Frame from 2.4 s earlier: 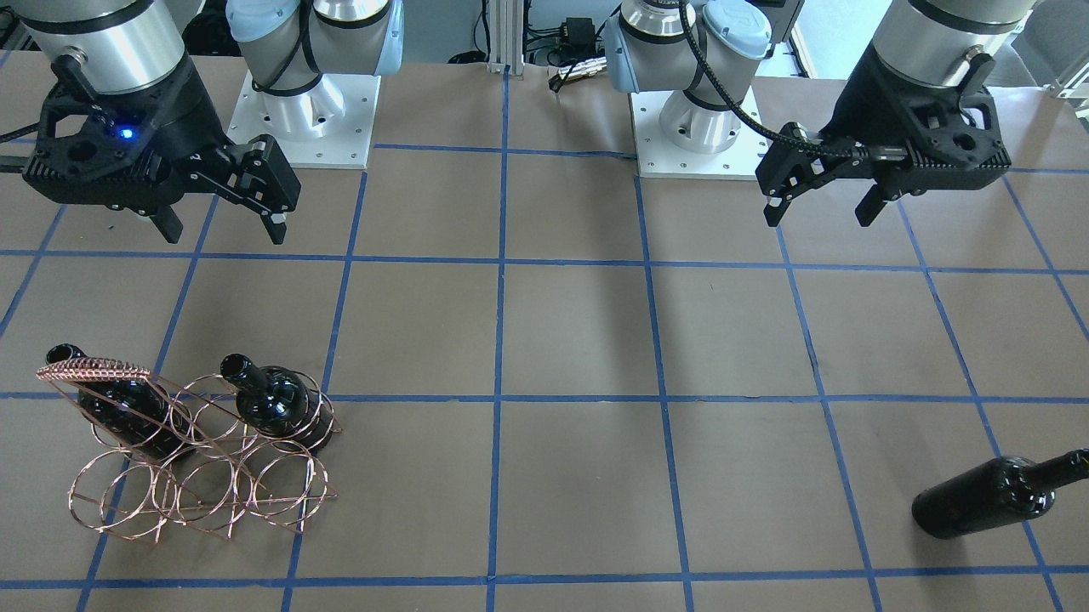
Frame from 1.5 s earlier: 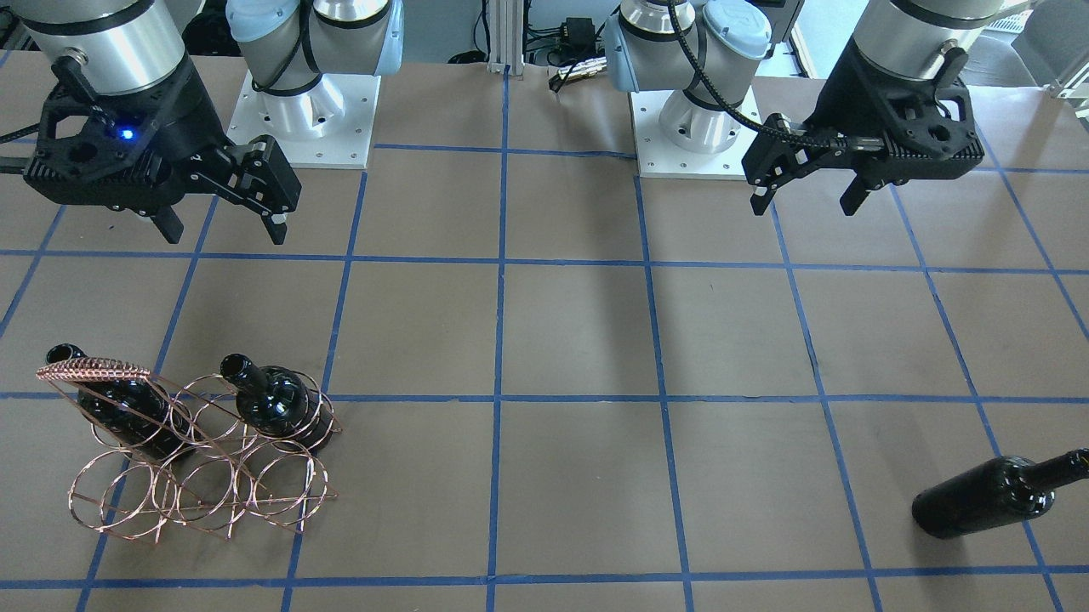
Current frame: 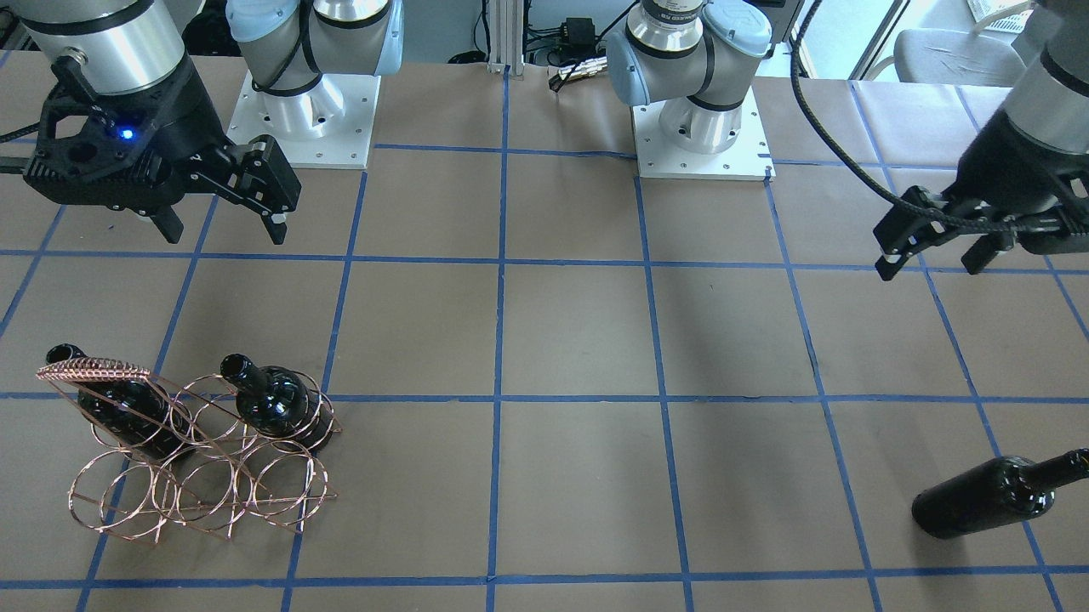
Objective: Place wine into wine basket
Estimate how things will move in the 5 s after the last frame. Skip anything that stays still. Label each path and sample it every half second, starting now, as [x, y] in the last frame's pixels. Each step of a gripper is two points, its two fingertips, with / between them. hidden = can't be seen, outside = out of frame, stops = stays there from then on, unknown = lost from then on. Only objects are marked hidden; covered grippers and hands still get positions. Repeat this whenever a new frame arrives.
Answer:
dark wine bottle: [992, 495] [992, 495] [992, 495] [992, 495] [992, 495] [993, 493] [994, 490] [993, 487] [938, 469] [829, 429] [692, 379]
robot's left gripper: [988, 281]/[909, 287] [1087, 359]/[1006, 359] outside/[1021, 422] outside/[1030, 451] outside/[1036, 466] outside/[1036, 472] [1079, 477]/[1034, 474] [1066, 468]/[1039, 466] [1023, 442]/[995, 441] [852, 387]/[824, 389] [662, 329]/[635, 330]

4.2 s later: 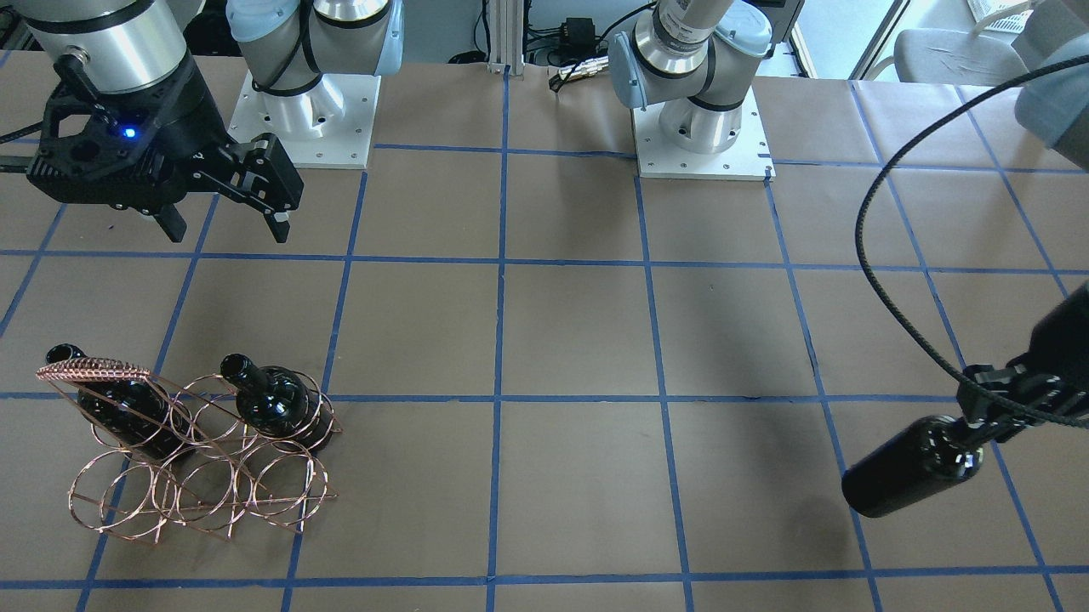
dark wine bottle: [919, 462] [782, 412] [644, 362] [577, 336] [580, 335] stops
robot's left gripper: [976, 427]/[947, 428] [779, 363]/[751, 364] [625, 317]/[599, 317] [604, 306]/[579, 306] [608, 307]/[583, 306] [607, 305]/[583, 305] [612, 305]/[581, 304] [650, 284]/[573, 282] [741, 294]/[661, 301] [864, 287]/[787, 298] [942, 257]/[866, 269]
robot's right gripper: [280, 235]/[183, 234] [280, 235]/[183, 234] [282, 235]/[185, 234] [282, 235]/[185, 234] [281, 235]/[185, 234] [279, 233]/[182, 232] [275, 231]/[178, 230] [280, 235]/[183, 237] [299, 239]/[203, 242] [419, 240]/[327, 237] [535, 250]/[448, 245]

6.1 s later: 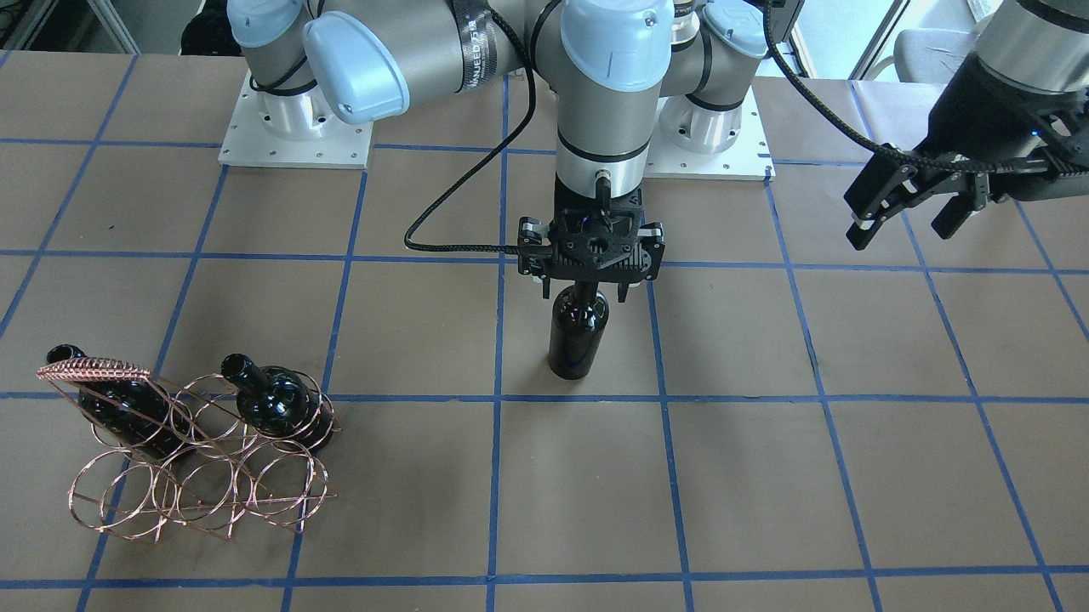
dark wine bottle: [580, 328] [581, 327] [581, 326] [582, 325] [497, 307] [406, 289] [313, 279] [216, 279] [177, 328] [166, 371] [172, 381]
robot's left gripper: [935, 233]/[857, 244] [932, 233]/[855, 243] [930, 234]/[852, 243] [932, 233]/[854, 243] [928, 232]/[851, 241] [927, 232]/[849, 242] [914, 235]/[837, 242] [905, 239]/[827, 245] [891, 232]/[811, 236] [847, 224]/[764, 224] [829, 223]/[746, 222]
robot's right gripper: [620, 295]/[548, 291] [613, 296]/[556, 293] [604, 293]/[571, 292] [602, 291]/[577, 290] [587, 287]/[562, 286] [442, 260]/[413, 259] [250, 228]/[218, 230] [148, 239]/[113, 241] [113, 313]/[76, 316] [113, 333]/[76, 336] [124, 350]/[88, 353]

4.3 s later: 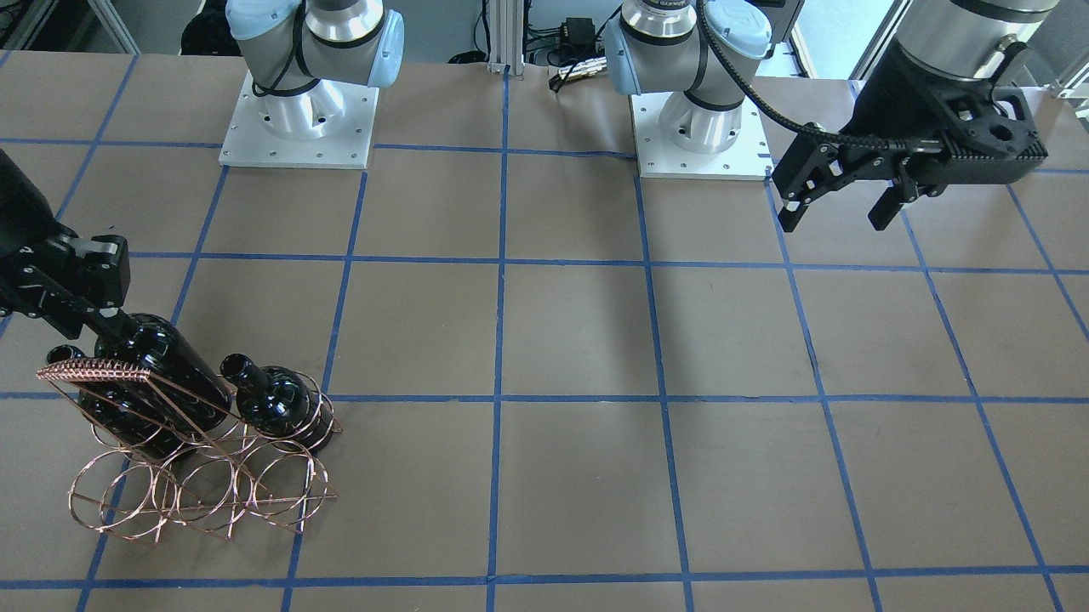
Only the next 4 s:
dark wine bottle: [163, 367] [169, 377] [176, 386] [182, 392] [188, 397] stops
robot's left gripper: [864, 224]/[781, 226] [831, 223]/[748, 222] [828, 224]/[745, 222] [828, 224]/[745, 222] [828, 224]/[745, 222] stops
robot's right gripper: [111, 331]/[74, 334] [119, 340]/[83, 343] [134, 371]/[100, 375] [147, 389]/[114, 393] [166, 377]/[93, 386] [171, 285]/[65, 292] [247, 201]/[149, 195] [306, 190]/[214, 183] [307, 206]/[213, 201]

